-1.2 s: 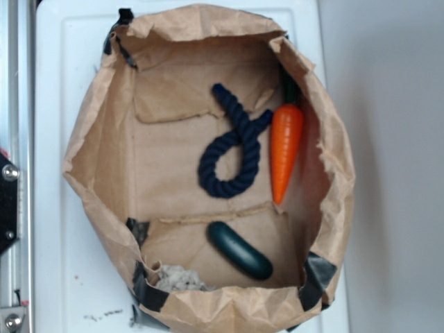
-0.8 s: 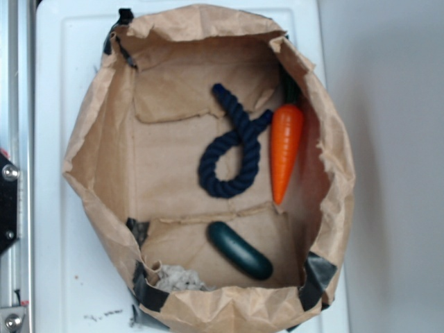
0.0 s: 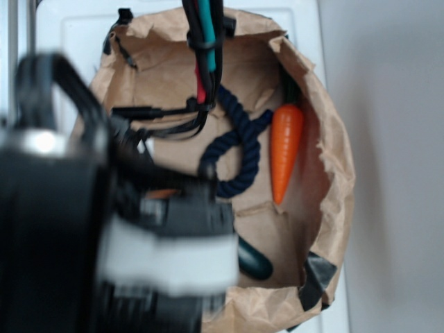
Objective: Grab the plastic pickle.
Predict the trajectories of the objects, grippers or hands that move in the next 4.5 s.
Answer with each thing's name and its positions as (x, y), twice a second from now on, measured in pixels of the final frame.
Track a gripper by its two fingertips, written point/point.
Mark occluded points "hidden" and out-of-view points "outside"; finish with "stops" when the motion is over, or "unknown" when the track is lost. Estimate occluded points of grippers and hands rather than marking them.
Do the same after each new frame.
black robot gripper: (144, 156)/(132, 260) (204, 130)/(187, 225) (235, 153)/(214, 248) (253, 177)/(229, 274) (244, 175)/(221, 274) (222, 168)/(200, 267) (216, 164)/(195, 261) (240, 171)/(219, 267) (242, 186)/(221, 275) (246, 195)/(229, 270)

